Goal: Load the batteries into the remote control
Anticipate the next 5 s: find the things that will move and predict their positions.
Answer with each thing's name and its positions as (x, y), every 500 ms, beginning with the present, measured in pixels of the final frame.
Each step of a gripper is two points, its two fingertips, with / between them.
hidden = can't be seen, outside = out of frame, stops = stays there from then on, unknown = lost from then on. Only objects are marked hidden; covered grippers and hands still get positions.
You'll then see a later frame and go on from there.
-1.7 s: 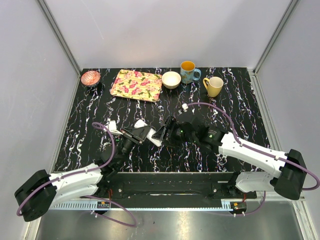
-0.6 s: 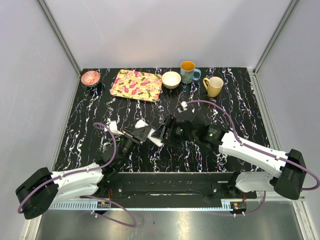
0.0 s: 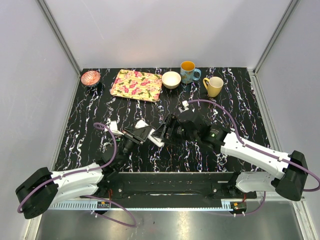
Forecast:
white remote control: (150, 133) (150, 133) (150, 134) (150, 134) (149, 136) (147, 139) (146, 142) (146, 144) stops
left gripper: (151, 127)/(146, 136) (152, 127)/(146, 136) (152, 127)/(146, 136) (152, 127)/(146, 137) (151, 129)/(145, 139) (148, 132)/(143, 142) (147, 135)/(141, 144) (148, 137)/(142, 146) stops
right gripper: (151, 136)/(159, 141) (151, 136)/(159, 141) (151, 136)/(159, 142) (152, 137)/(161, 143) (160, 139)/(169, 143) (171, 141)/(179, 143) (180, 143)/(189, 144) (178, 147)/(189, 146) (177, 150)/(189, 148) (181, 147)/(189, 145) (181, 143)/(187, 144)

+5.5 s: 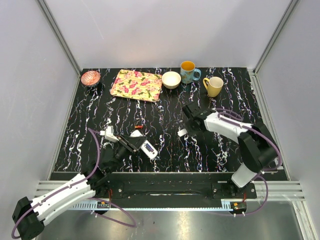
white battery cover: (183, 132) (180, 130) (177, 128) (177, 128) (177, 128) (177, 129) (174, 131) (173, 133) hidden (172, 134) (172, 133)
right gripper: (186, 128)/(189, 134) (183, 128)/(187, 136) (180, 125)/(186, 134) (178, 118)/(186, 119) (179, 115)/(186, 117) (181, 124)/(188, 124) (177, 131)/(182, 135) (174, 133)/(178, 140) (170, 132)/(176, 141) (168, 131)/(175, 140) (169, 128)/(176, 136)

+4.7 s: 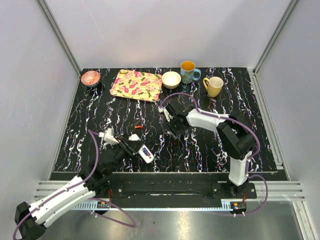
white remote control: (142, 149) (142, 149) (144, 147) (147, 145) (151, 143) (155, 141) (155, 141) (155, 140) (156, 141) stops
white battery cover: (172, 134) (171, 132) (174, 135) (171, 138) (165, 142) (159, 145) hidden hidden (161, 147) stops
left gripper: (143, 142)/(138, 150) (143, 142)/(138, 151) (146, 140)/(140, 149) (149, 138)/(143, 146) (152, 136)/(147, 143) (155, 134)/(150, 141) (154, 134)/(150, 141) (154, 133)/(150, 141) (155, 134)/(151, 142) stops
right gripper: (168, 130)/(175, 139) (169, 127)/(177, 135) (173, 131)/(178, 139) (170, 135)/(175, 142) (164, 139)/(168, 144) (159, 143)/(163, 147) (159, 145)/(164, 151) stops

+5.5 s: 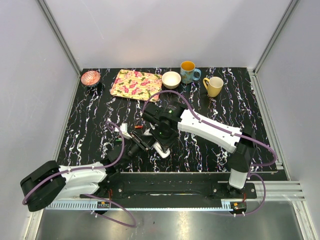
right gripper: (159, 145)/(165, 151) (159, 145)/(165, 151) (159, 145)/(165, 151) (159, 145)/(165, 151) (159, 145)/(165, 151) (160, 145)/(166, 151) (160, 144)/(165, 150) (159, 143)/(164, 149) (167, 136)/(175, 152) (163, 141)/(171, 150) (159, 147)/(166, 148)

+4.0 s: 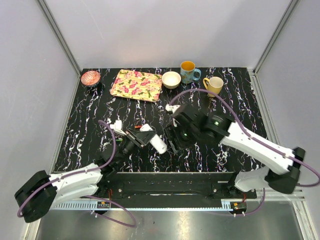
white remote control: (154, 139) (155, 140) (156, 142) (156, 143) (156, 142) (155, 142) (156, 141) (164, 138) (173, 128) (176, 120) (170, 118)
white battery cover: (158, 145) (159, 146) (160, 148) (160, 149) (159, 149) (159, 149) (159, 149) (167, 145) hidden hidden hidden
left gripper: (155, 131)/(150, 140) (157, 133)/(151, 142) (158, 134)/(152, 143) (159, 135)/(152, 143) (159, 134)/(152, 143) (158, 134)/(151, 143) (157, 133)/(150, 142) (148, 129)/(142, 137) (140, 131)/(134, 141) (133, 135)/(127, 147) (130, 139)/(124, 152)
right gripper: (167, 136)/(175, 152) (163, 141)/(171, 150) (159, 147)/(166, 148) (156, 151)/(163, 147) (155, 151)/(162, 147) (157, 151)/(163, 147) (158, 151)/(164, 146) (165, 147)/(171, 142) (173, 136)/(179, 135) (175, 127)/(181, 127) (168, 126)/(175, 126)

